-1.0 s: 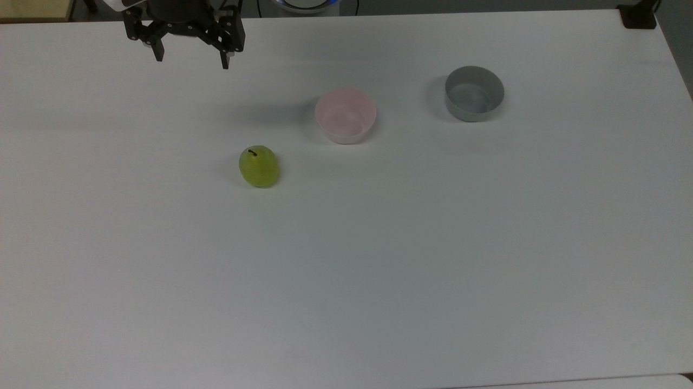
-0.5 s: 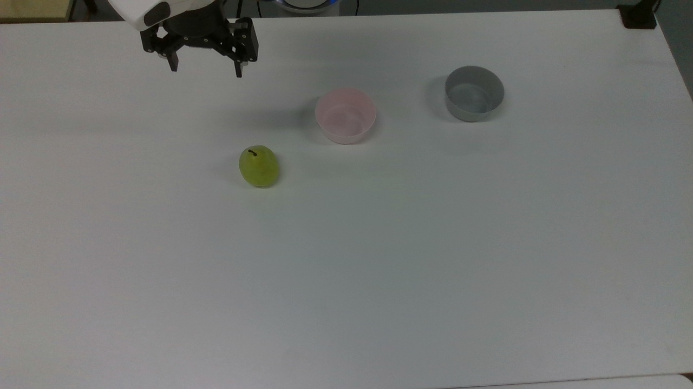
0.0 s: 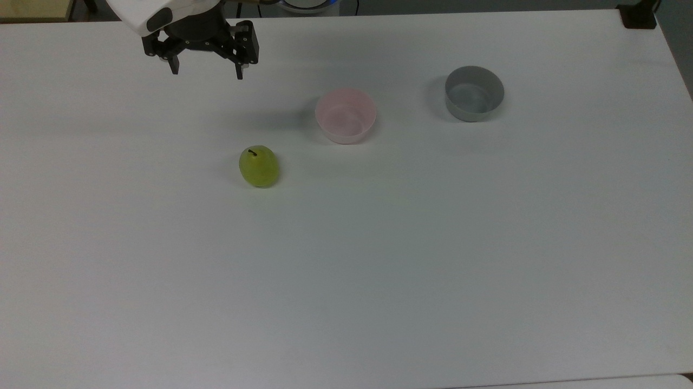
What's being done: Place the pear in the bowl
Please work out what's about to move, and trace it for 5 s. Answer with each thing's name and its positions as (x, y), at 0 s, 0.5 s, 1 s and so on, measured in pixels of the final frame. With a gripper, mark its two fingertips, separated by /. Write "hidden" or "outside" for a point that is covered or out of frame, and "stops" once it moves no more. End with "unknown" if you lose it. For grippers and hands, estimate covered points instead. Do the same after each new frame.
green pear: (259, 166) (259, 166) (259, 166) (259, 166) (257, 167) (245, 149) (236, 92) (285, 80) (336, 72) (344, 90) (345, 104)
gripper: (182, 70)/(239, 74) (207, 84)/(263, 86) (231, 143)/(280, 142) (235, 164)/(279, 162) (241, 165)/(273, 163) (228, 148)/(262, 146) (215, 87)/(253, 86) (268, 77)/(304, 72) (322, 68)/(354, 60) (331, 91)/(360, 81) (335, 107)/(362, 98)

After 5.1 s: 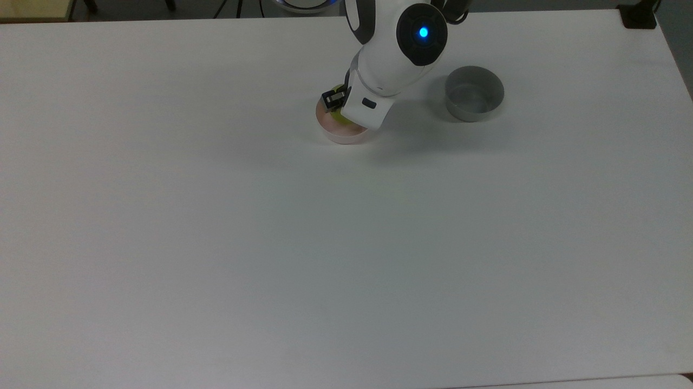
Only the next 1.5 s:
gripper: (335, 108)/(361, 98) (329, 111)/(368, 97) (326, 106)/(370, 95) (276, 76)/(330, 74)

